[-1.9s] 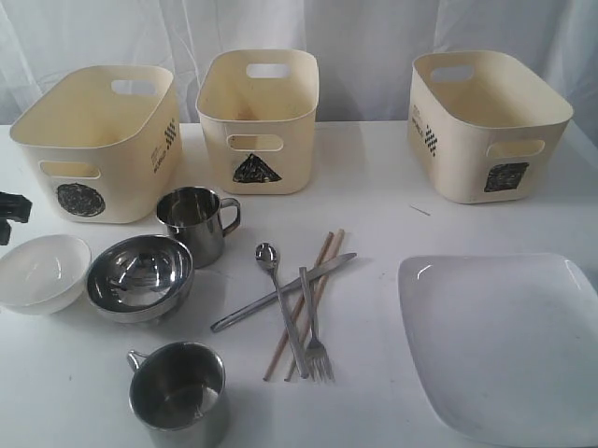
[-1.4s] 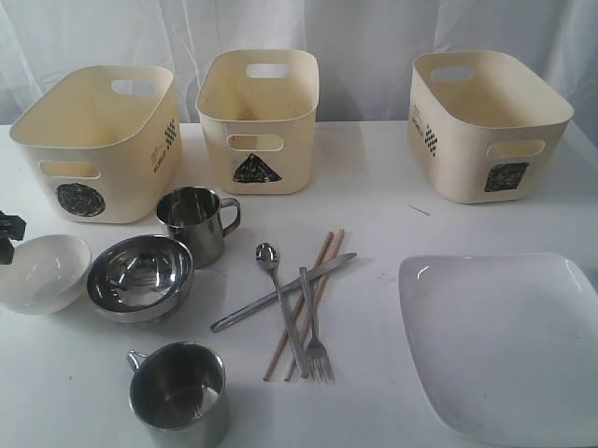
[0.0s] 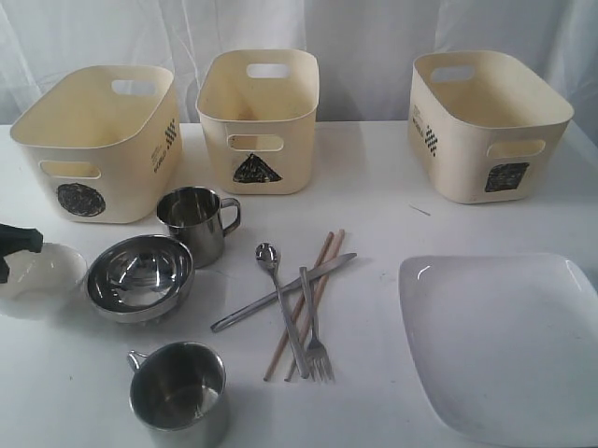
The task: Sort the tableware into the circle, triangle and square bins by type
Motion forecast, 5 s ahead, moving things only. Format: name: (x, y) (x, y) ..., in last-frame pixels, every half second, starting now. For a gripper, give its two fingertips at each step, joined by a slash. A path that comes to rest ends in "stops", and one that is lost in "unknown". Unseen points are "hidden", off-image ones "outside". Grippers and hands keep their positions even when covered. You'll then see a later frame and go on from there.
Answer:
small white bowl: (39, 281) (65, 219) (92, 157) (105, 131) (99, 155) stops
steel bowl: (140, 279) (140, 279) (140, 279) (140, 279) (140, 279) (140, 279) (140, 279) (140, 279) (135, 280) (117, 282) (132, 281)
robot's left gripper: (5, 274)/(18, 271) outside (67, 72)/(77, 71) (83, 122)/(108, 118) (72, 95)/(101, 93) (61, 93)/(90, 90) (32, 211)/(85, 202) (79, 260)/(132, 252) (81, 281)/(133, 273) (93, 288)/(119, 283) (104, 273)/(114, 271)

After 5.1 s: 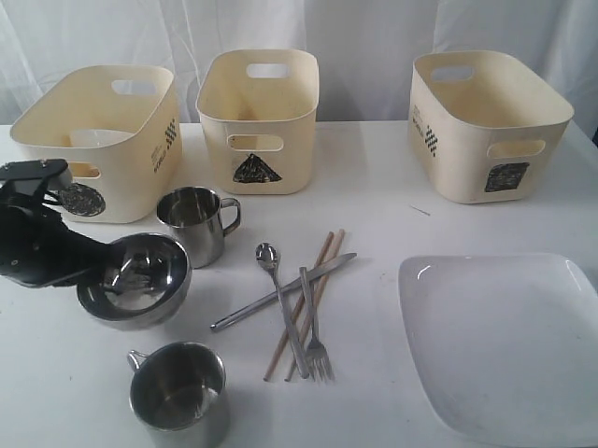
small white bowl: (99, 155) hidden hidden (118, 142) (119, 145) (120, 143) hidden hidden hidden hidden (120, 142)
steel bowl: (135, 281) (126, 223) (118, 166) (106, 142) (99, 170) hidden hidden hidden hidden hidden (99, 172)
steel mug: (195, 227) (195, 227) (195, 227) (195, 227) (195, 227) (195, 227) (195, 227) (195, 227) (197, 228) (192, 219) (115, 105)
robot's left gripper: (103, 269)/(113, 267) (57, 133)/(69, 133) (39, 52)/(49, 51) (83, 120)/(107, 116) (59, 105)/(92, 97) (107, 162)/(156, 152) (139, 192)/(187, 184) (139, 206)/(186, 199) (170, 206)/(215, 201) (192, 217)/(201, 216) (92, 12)/(103, 12)

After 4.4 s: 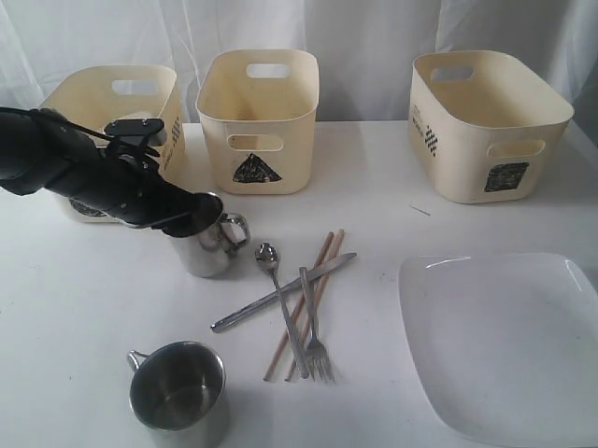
steel mug: (203, 234) (125, 120) (90, 78) (102, 119) (111, 149) stops
steel mug: (178, 398) (178, 398) (178, 398) (178, 398) (178, 398) (178, 398) (178, 398) (178, 394) (178, 345) (139, 204) (89, 38)
robot's left gripper: (189, 217)/(203, 216) (120, 35)/(131, 36) (82, 76)/(95, 75) (71, 103)/(94, 101) (97, 260)/(138, 261) (150, 282)/(188, 308) (163, 299)/(190, 338) (171, 316)/(196, 354) (180, 345)/(196, 369) (124, 92)/(133, 96) (63, 10)/(72, 11)

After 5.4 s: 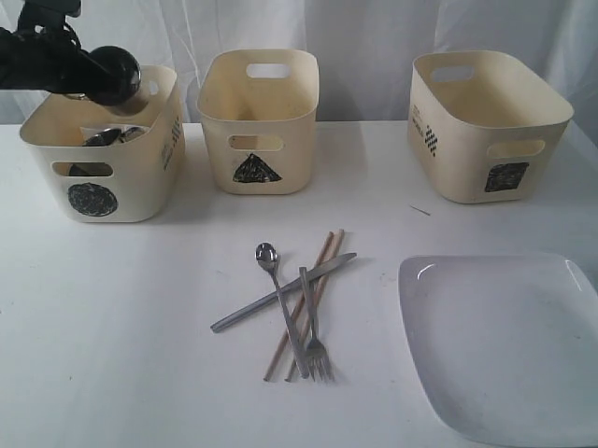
steel mug: (116, 80) (118, 125) stops
robot's left gripper: (95, 63)/(105, 64) (108, 70)/(129, 72) (86, 61)/(89, 61) outside outside outside outside outside stops

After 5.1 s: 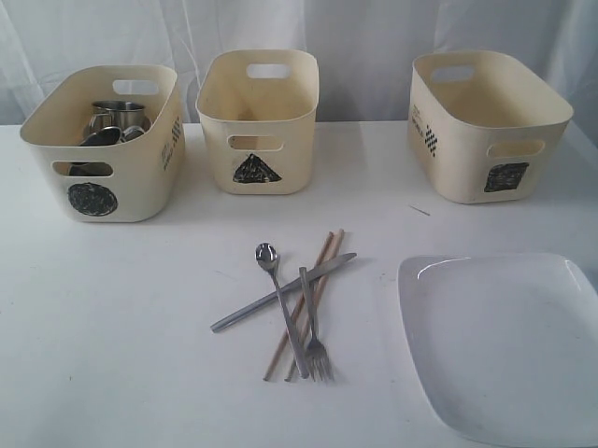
steel spoon: (283, 307) (283, 307) (283, 307) (283, 307) (283, 307) (282, 307) (277, 299) (276, 222) (288, 97) (285, 52) (265, 127)
robot's right gripper: outside (565, 223)/(577, 223) (293, 282)/(305, 275) (267, 319)/(290, 305) (261, 309)/(287, 293) (265, 321)/(291, 305) (274, 312)/(279, 309) (250, 219)/(256, 217) (286, 87)/(292, 88) (279, 50)/(284, 52) (265, 52)/(286, 57)

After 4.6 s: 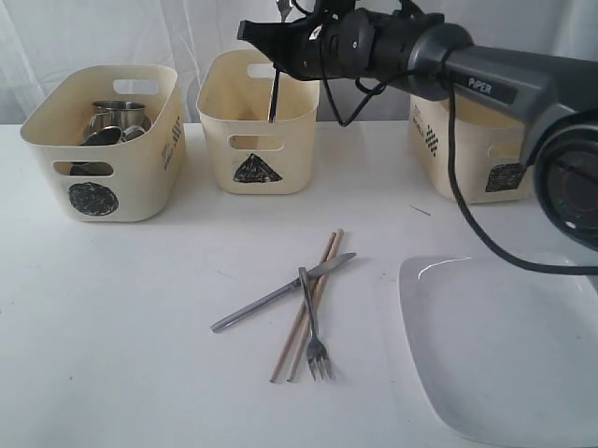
steel spoon: (279, 52) (262, 146) (262, 150) stops
steel fork: (313, 326) (313, 326) (313, 326) (313, 326) (313, 326) (314, 324) (316, 258) (320, 151) (323, 43) hidden hidden
steel table knife: (284, 291) (284, 291) (284, 291) (284, 291) (284, 291) (278, 290) (274, 289) stops
robot's right gripper: (276, 54)/(280, 56) (267, 52)/(288, 57) (318, 160)/(341, 157) (327, 315)/(351, 301) (297, 310)/(319, 299) (297, 321)/(319, 311) (306, 312)/(309, 311) (309, 212)/(313, 212) (321, 36)/(325, 37) (278, 53)/(293, 58) (298, 146)/(313, 135)

